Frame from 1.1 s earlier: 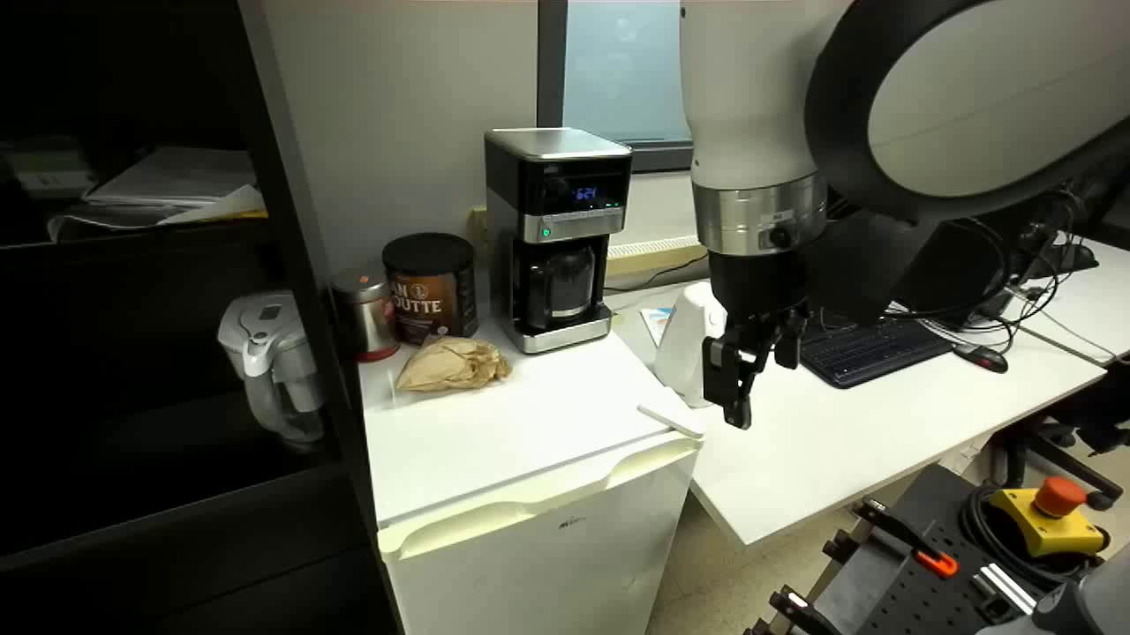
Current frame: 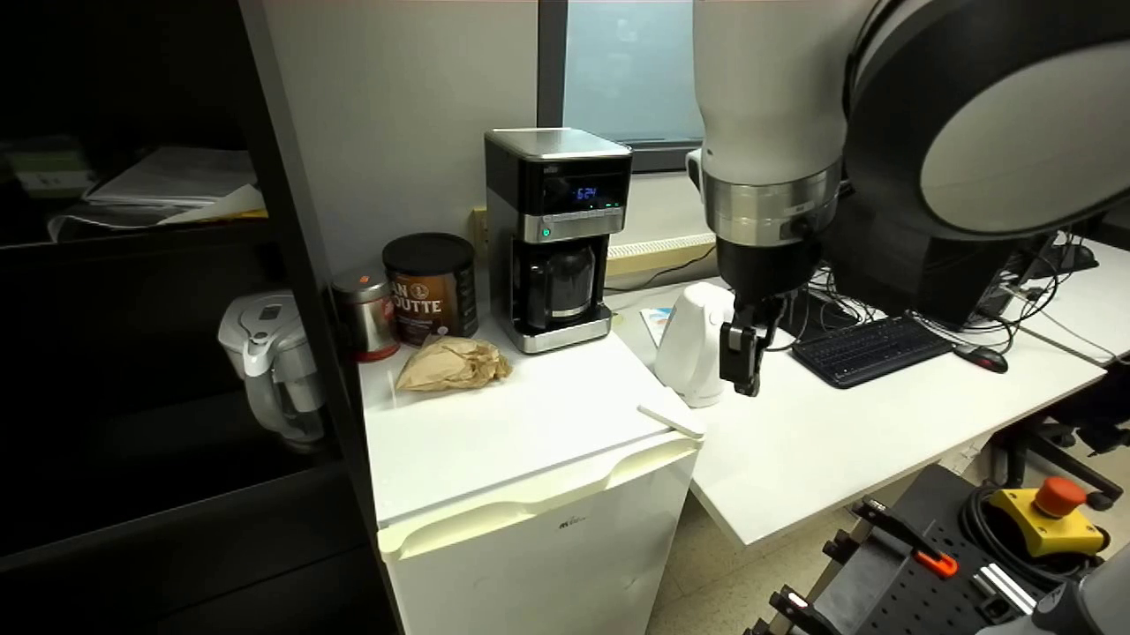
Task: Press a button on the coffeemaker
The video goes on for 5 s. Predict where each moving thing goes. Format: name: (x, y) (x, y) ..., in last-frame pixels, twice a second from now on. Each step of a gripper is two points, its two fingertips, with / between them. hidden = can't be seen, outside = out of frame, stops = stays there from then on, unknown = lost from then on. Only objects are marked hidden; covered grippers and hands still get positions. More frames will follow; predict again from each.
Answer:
gripper: (775, 322)/(745, 384) (747, 274)/(739, 339) (716, 235)/(718, 285) (702, 223)/(702, 236) (687, 214)/(687, 218) (657, 215)/(657, 217) (641, 215)/(641, 217) (632, 214)/(632, 216) (624, 212)/(623, 214) stops

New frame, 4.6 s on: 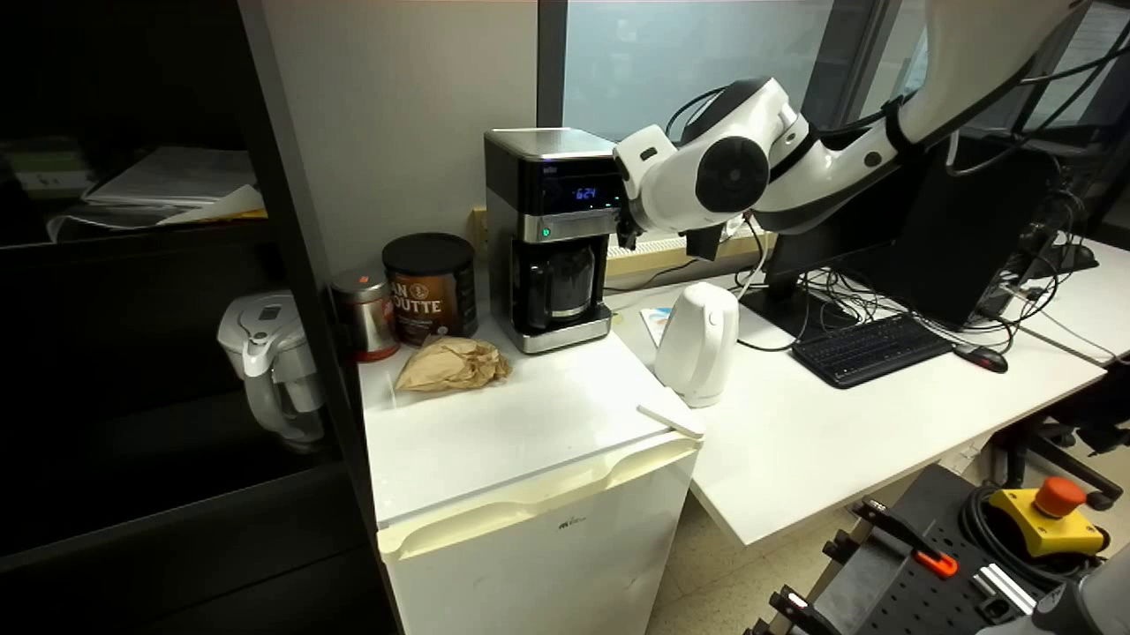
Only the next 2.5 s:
gripper: (617, 213)/(616, 216) (616, 214)/(616, 216) (616, 214)/(616, 216) (636, 221)/(636, 223) (657, 234)/(657, 237) (676, 275)/(676, 276)

